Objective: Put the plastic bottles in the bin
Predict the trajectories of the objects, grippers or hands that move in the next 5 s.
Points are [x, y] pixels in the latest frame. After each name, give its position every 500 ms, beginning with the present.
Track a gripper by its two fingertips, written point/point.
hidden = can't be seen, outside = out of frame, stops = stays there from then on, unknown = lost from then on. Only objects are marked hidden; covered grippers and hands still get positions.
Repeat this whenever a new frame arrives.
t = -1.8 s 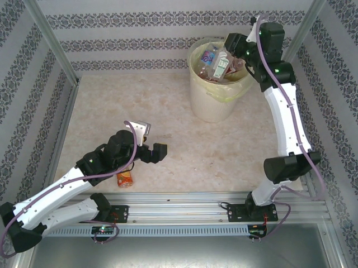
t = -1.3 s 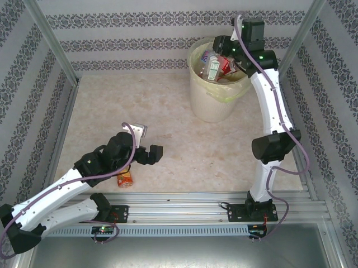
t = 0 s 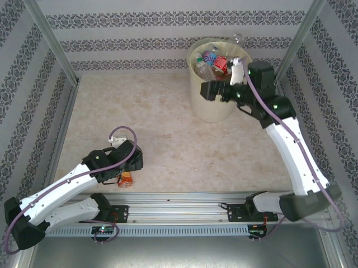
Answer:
orange-label bottle with orange cap: [123, 167] [123, 167] [123, 166] [137, 156] [166, 142] [188, 136] [199, 126] [214, 109] [237, 75] [240, 63] [237, 64]
robot's left gripper: [115, 161]/[137, 159] [111, 176]/[129, 171] [119, 177]/[132, 173] [131, 167]/[141, 165] [161, 152]/[169, 154] [179, 150]/[187, 155] [179, 144]/[193, 153] [170, 136]/[184, 149] [164, 137]/[178, 150] [161, 136]/[176, 149] [161, 137]/[176, 149]
robot's right gripper: [201, 86]/[219, 84] [201, 124]/[217, 122] [202, 129]/[218, 128] [203, 130]/[217, 133] [193, 123]/[202, 130] [185, 125]/[193, 131] [190, 125]/[195, 128] [218, 94]/[222, 99] [245, 58]/[249, 65] [246, 45]/[250, 54] [240, 52]/[245, 60]

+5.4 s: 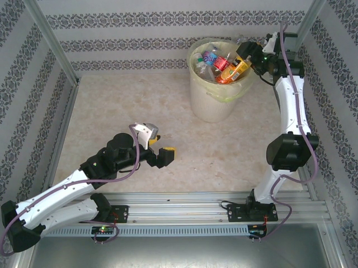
robot's left gripper: [161, 137]/[176, 149] [161, 137]/[176, 149] [162, 138]/[177, 150] [162, 138]/[176, 150] [160, 138]/[175, 150] [155, 131]/[172, 143] [138, 126]/[159, 135] [112, 131]/[135, 132] [105, 138]/[127, 137] [100, 134]/[122, 133] [106, 132]/[125, 133]
robot's right gripper: [239, 51]/[249, 62] [255, 52]/[267, 61] [243, 56]/[252, 61] [234, 64]/[241, 67] [234, 60]/[244, 64] [239, 61]/[260, 66] [241, 97]/[262, 99] [230, 129]/[250, 128] [230, 127]/[250, 127] [234, 120]/[253, 122] [234, 121]/[253, 122]

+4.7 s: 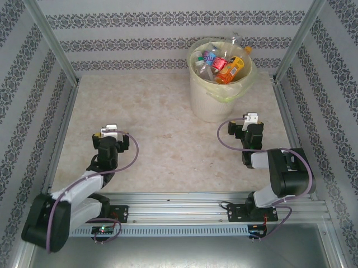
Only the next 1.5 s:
robot's left gripper: [101, 133]/[122, 133] [106, 132]/[126, 133] [105, 123]/[124, 123] [105, 124]/[124, 124]

